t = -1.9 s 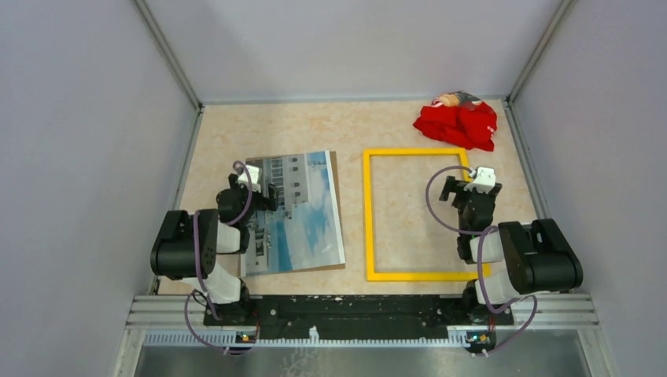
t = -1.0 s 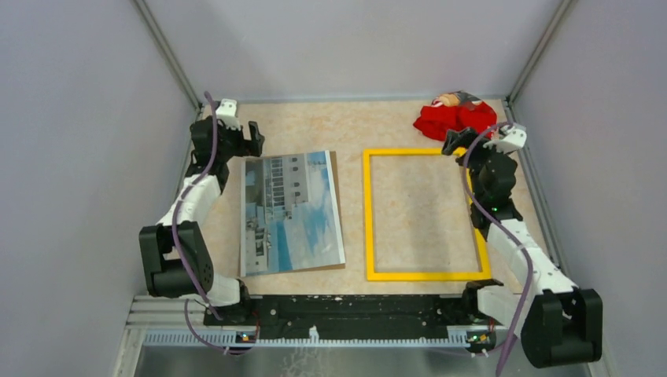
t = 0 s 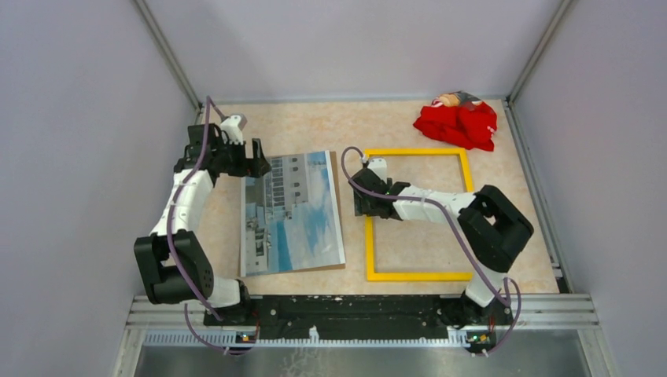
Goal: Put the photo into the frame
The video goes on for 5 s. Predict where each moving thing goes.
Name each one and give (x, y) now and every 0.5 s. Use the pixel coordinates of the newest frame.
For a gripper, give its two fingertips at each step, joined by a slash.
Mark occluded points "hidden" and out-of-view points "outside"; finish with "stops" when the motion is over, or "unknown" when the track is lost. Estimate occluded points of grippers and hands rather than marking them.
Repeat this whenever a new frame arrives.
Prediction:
yellow wooden picture frame: (422, 213) (420, 213) (376, 189) (338, 180) (346, 182) (354, 182) (368, 180) (387, 182) (393, 195) (384, 200) (380, 204)
building photo on backing board: (292, 212) (292, 212) (292, 212) (292, 212) (292, 212) (292, 212) (292, 212) (292, 212) (292, 212) (280, 211) (274, 210)
clear transparent pane: (290, 212) (290, 212) (290, 212) (290, 212) (290, 212) (290, 212) (290, 212) (290, 212) (290, 212) (278, 211) (273, 210)
robot's left gripper: (246, 165)/(270, 167) (248, 164)/(271, 167) (260, 166)/(281, 170) (271, 166)/(291, 170) (294, 141)/(315, 149) (317, 129)/(339, 138) (327, 133)/(350, 144) (325, 152)/(346, 163) (325, 185)/(344, 198) (321, 187)/(339, 202) (319, 189)/(335, 204)
robot's right gripper: (362, 207)/(379, 206) (365, 212)/(368, 212) (326, 173)/(330, 174) (307, 156)/(310, 158) (321, 156)/(323, 158) (326, 145)/(341, 159) (349, 165)/(370, 170) (391, 167)/(405, 167) (418, 186)/(424, 187) (422, 197)/(429, 197) (434, 218)/(440, 218)

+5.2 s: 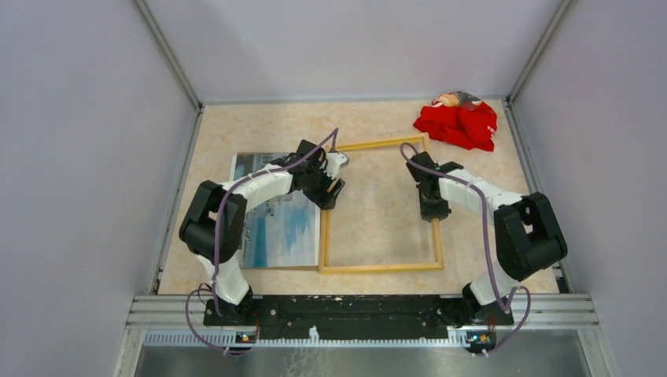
yellow wooden picture frame: (379, 205) (380, 208) (380, 208) (383, 208) (391, 209) (399, 209) (405, 209) stops
robot's left gripper: (320, 194)/(334, 206) (324, 198)/(336, 211) (310, 176)/(324, 187) (262, 161)/(280, 170) (239, 163)/(261, 172) (202, 176)/(226, 180) (188, 184)/(214, 188) (182, 187)/(209, 192) (184, 199)/(208, 203) (199, 194)/(223, 201) (205, 199)/(228, 206)
robot's right gripper: (433, 220)/(439, 219) (427, 221)/(453, 220) (413, 200)/(430, 203) (421, 210)/(436, 215) (422, 201)/(438, 206) (341, 188)/(357, 188) (349, 189)/(358, 189) (329, 178)/(357, 179) (306, 219)/(332, 217) (304, 226)/(327, 229) (304, 229)/(326, 233)

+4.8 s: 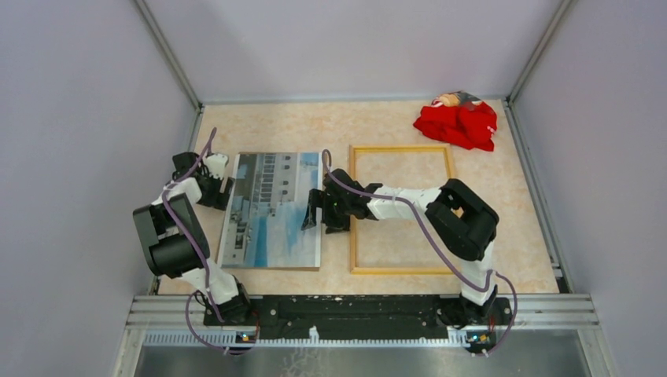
clear transparent pane: (272, 209) (274, 209) (274, 209) (274, 209) (274, 209) (287, 206) (353, 201) (396, 201) (410, 198) (405, 202) (396, 205)
robot's left gripper: (204, 198)/(227, 205) (205, 199)/(228, 206) (205, 199)/(228, 206) (205, 199)/(228, 206) (206, 199)/(228, 206) (204, 195)/(228, 201) (255, 165)/(276, 180) (329, 177)/(347, 192) (335, 192)/(353, 206) (343, 198)/(356, 210) (345, 200)/(352, 207)
robot's right gripper: (303, 229)/(325, 232) (303, 225)/(324, 229) (300, 221)/(318, 227) (296, 218)/(311, 226) (297, 213)/(304, 217) (304, 204)/(304, 205) (396, 181)/(396, 181) (438, 213)/(438, 213) (456, 208)/(456, 208) (447, 213)/(447, 213) (437, 215)/(438, 215)

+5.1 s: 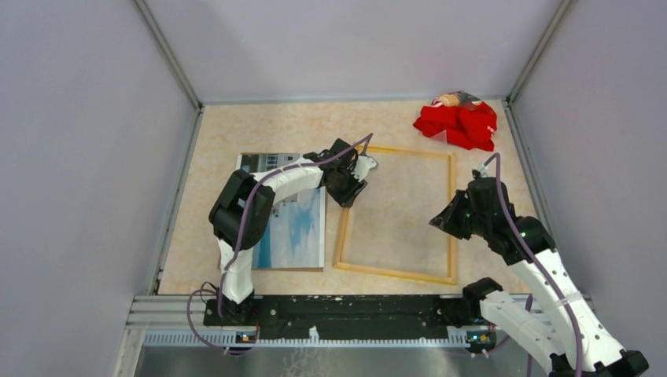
yellow wooden picture frame: (399, 213) (394, 213) (390, 212) (385, 210) (380, 208) stops
clear transparent pane: (394, 206) (389, 206) (384, 205) (379, 205) (377, 204) (374, 201) (373, 199) (374, 200) (375, 201) (375, 204) (375, 206)
robot's left gripper: (342, 198)/(349, 205) (331, 196)/(342, 208) (326, 196)/(337, 207) (325, 197)/(336, 208) (322, 197)/(333, 208) (321, 197)/(330, 209) (321, 198)/(330, 209) (320, 197)/(330, 209) (307, 168)/(322, 180) (304, 193)/(312, 199) (314, 196)/(316, 197)
robot's right gripper: (433, 221)/(433, 221) (420, 217)/(438, 227) (420, 210)/(438, 219) (420, 199)/(437, 208) (414, 195)/(429, 204) (405, 184)/(414, 191) (401, 169)/(410, 177) (401, 171)/(406, 175) (405, 168)/(405, 169) (405, 171)/(406, 172) (406, 180)/(406, 180)

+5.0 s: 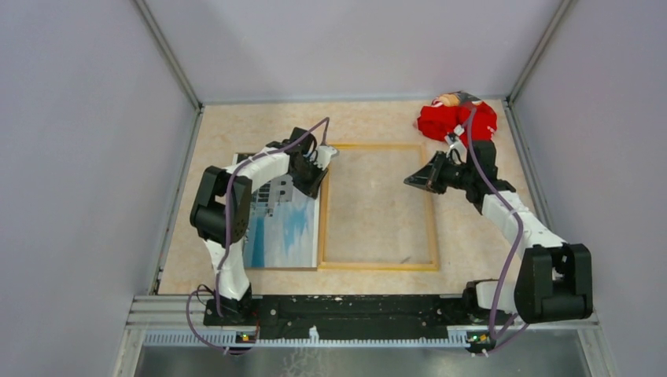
robot's left gripper: (315, 196)/(316, 197) (323, 198)/(325, 199) (316, 189)/(323, 195) (319, 204)/(324, 207) (320, 204)/(325, 207) stops
robot's right gripper: (406, 180)/(406, 180) (411, 192)/(411, 192) (409, 172)/(409, 172) (406, 168)/(407, 168) (408, 165)/(408, 165) (407, 171)/(407, 171) (405, 169)/(405, 169) (407, 171)/(407, 171) (414, 181)/(414, 181) stops

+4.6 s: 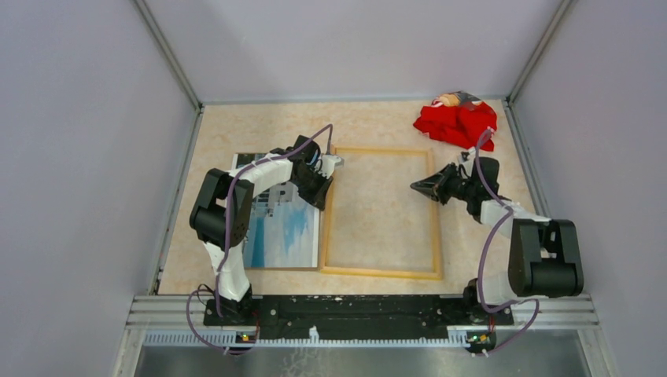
clear transparent pane: (379, 209) (378, 207) (376, 205) (374, 203) (372, 201) (369, 200) (368, 199) (368, 201) (374, 207) (378, 214) (378, 218)
robot's right gripper: (412, 185)/(412, 185) (409, 180)/(409, 180) (402, 173)/(402, 173) (397, 169)/(397, 170) (392, 166)/(392, 166) (391, 164)/(391, 165) (383, 162)/(383, 162) (384, 166)/(384, 166) (401, 181)/(401, 182) (413, 190)/(414, 190) (414, 199)/(414, 199)

